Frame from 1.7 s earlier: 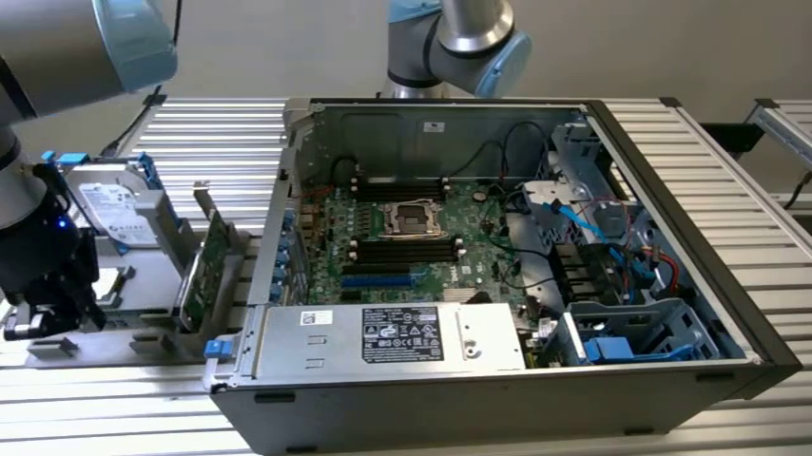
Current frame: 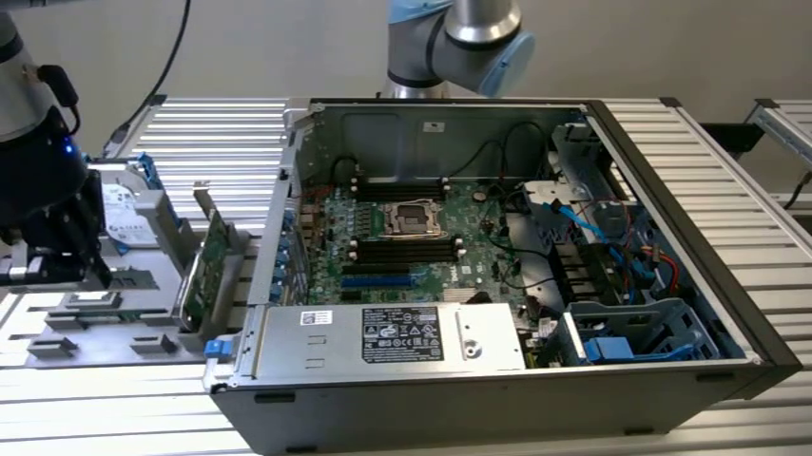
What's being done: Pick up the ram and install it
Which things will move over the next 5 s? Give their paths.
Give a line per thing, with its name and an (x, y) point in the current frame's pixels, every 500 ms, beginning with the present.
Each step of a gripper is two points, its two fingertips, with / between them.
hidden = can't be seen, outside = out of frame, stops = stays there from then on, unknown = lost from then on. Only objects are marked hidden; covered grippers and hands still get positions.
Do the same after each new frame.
green RAM stick: (65, 281) (83, 269) (102, 256) (121, 243) (139, 230) (155, 216) (171, 201) (201, 191) (223, 187) (245, 183) (266, 179)
gripper: (98, 282)/(97, 286) (110, 268)/(109, 271) (126, 256)/(125, 259) (143, 244)/(142, 247) (160, 231)/(159, 234) (179, 216)/(178, 220) (200, 202)/(199, 205) (226, 193)/(226, 196) (249, 189)/(249, 192) (268, 184)/(268, 187) (289, 180)/(289, 183)

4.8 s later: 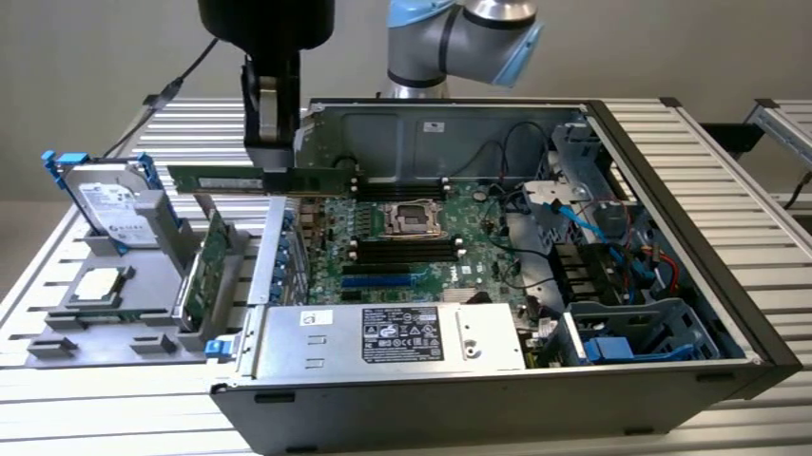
green RAM stick: (258, 180) (280, 177) (302, 174) (325, 170) (349, 167) (372, 166) (395, 167) (411, 168) stops
gripper: (280, 181)/(280, 184) (302, 177)/(302, 180) (323, 174)/(324, 177) (344, 171)/(345, 174) (364, 168)/(365, 171) (386, 168)/(387, 170) (410, 167)/(410, 170) (429, 167)/(430, 170) stops

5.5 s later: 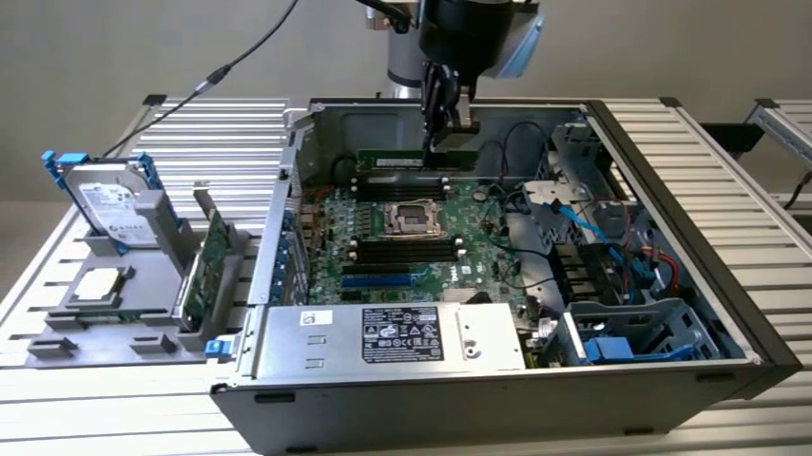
green RAM stick: (417, 161) (420, 160) (421, 160) (421, 160) (419, 164) (416, 169) (413, 173) (410, 178) (410, 183) (411, 189) (412, 195)
gripper: (429, 161)/(430, 163) (433, 159)/(434, 161) (433, 159)/(434, 161) (433, 159)/(434, 161) (433, 159)/(434, 161) (429, 164)/(429, 166) (422, 170)/(423, 172) (422, 177)/(422, 179) (422, 183)/(423, 185) (424, 188)/(425, 191) (425, 194)/(425, 196)

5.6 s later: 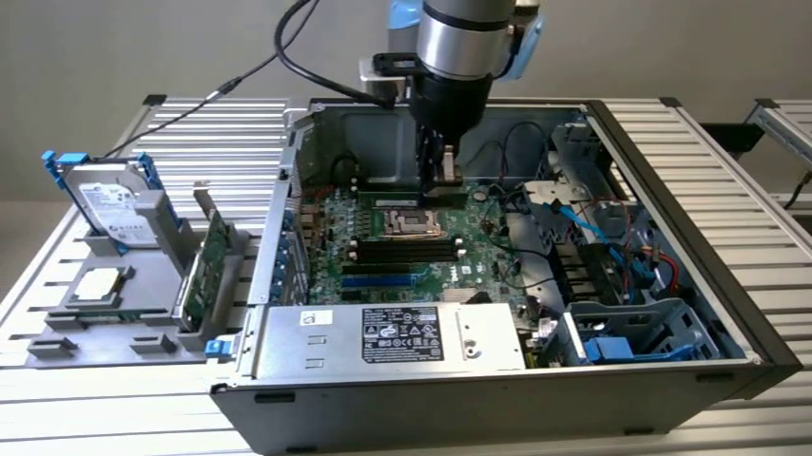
green RAM stick: (412, 201) (412, 207) (411, 213) (411, 219) (410, 224) (410, 229) (409, 234) (409, 238) (408, 243) stops
gripper: (424, 201)/(425, 203) (424, 206)/(425, 208) (423, 212)/(424, 214) (422, 217)/(423, 219) (420, 222)/(421, 225) (421, 227)/(421, 230) (421, 232)/(421, 234) (420, 237)/(420, 240) (420, 241)/(420, 243) stops

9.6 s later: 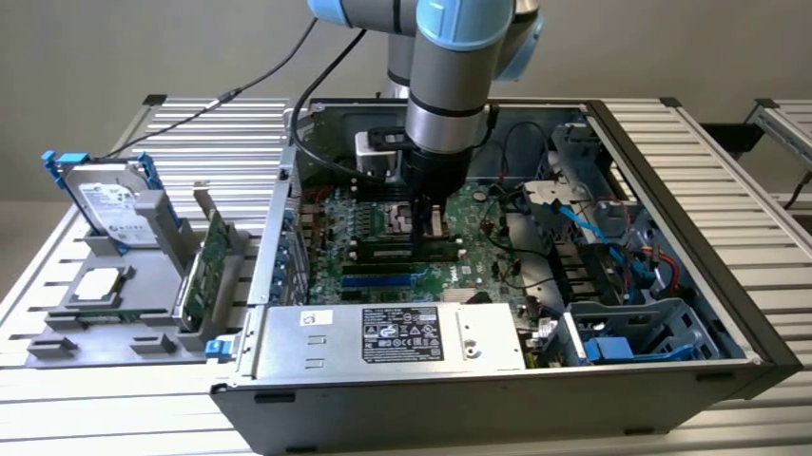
gripper: (418, 246)/(419, 253) (416, 240)/(420, 257) (414, 234)/(418, 254) (410, 231)/(414, 251) (409, 230)/(413, 248) (410, 237)/(411, 242) stops

